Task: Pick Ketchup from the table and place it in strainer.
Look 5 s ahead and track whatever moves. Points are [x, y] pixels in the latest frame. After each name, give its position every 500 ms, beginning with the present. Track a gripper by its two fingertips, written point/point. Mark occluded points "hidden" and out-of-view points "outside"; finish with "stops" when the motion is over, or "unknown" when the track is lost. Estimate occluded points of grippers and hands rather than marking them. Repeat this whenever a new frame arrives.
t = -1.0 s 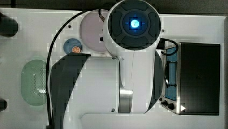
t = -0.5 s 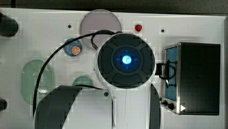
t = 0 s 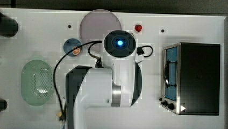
red ketchup bottle: hidden [107, 69] [107, 69] [107, 69] [110, 68] [112, 66] hidden [79, 63] [55, 72] [40, 73] [37, 74]
gripper: [124, 76]/[105, 69] [122, 77]/[105, 78] [119, 72]/[103, 74] [117, 79]/[103, 81] [117, 79]/[106, 80] [118, 79]/[106, 80] [114, 69]/[99, 71] [81, 73]/[66, 75] [47, 85]/[33, 86] [32, 88]/[17, 88] [43, 88]/[25, 86]

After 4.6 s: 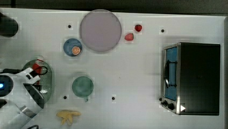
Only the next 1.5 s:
red ketchup bottle: [36, 73] [37, 75] [38, 76] [39, 78]
gripper: [36, 88]/[19, 86] [42, 85]/[23, 83] [55, 64]/[34, 58] [113, 64]/[96, 48]

